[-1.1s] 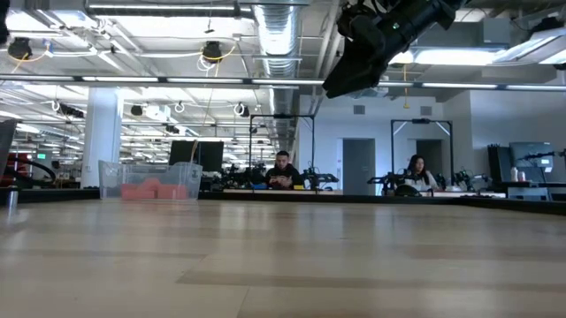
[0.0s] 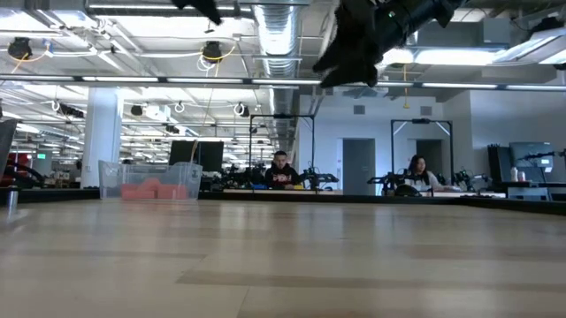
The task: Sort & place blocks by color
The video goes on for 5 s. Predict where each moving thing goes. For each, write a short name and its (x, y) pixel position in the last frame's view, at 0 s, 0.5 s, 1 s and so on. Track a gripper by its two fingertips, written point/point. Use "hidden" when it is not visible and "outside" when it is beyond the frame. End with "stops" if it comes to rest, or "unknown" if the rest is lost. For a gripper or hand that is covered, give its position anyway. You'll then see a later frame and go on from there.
robot's left gripper: (217, 24)/(214, 19) outside outside outside (167, 19)/(167, 19) (159, 51)/(159, 51) (166, 72)/(166, 72) (160, 87)/(160, 87) (156, 100)/(156, 100) stops
robot's right gripper: (316, 74)/(323, 89) outside/(288, 25) outside (388, 1)/(388, 3) (407, 18)/(407, 18) (409, 51)/(409, 51) (414, 99)/(414, 99) (418, 111)/(418, 111) (428, 120)/(428, 120) (429, 122)/(429, 123) (430, 122)/(429, 125)

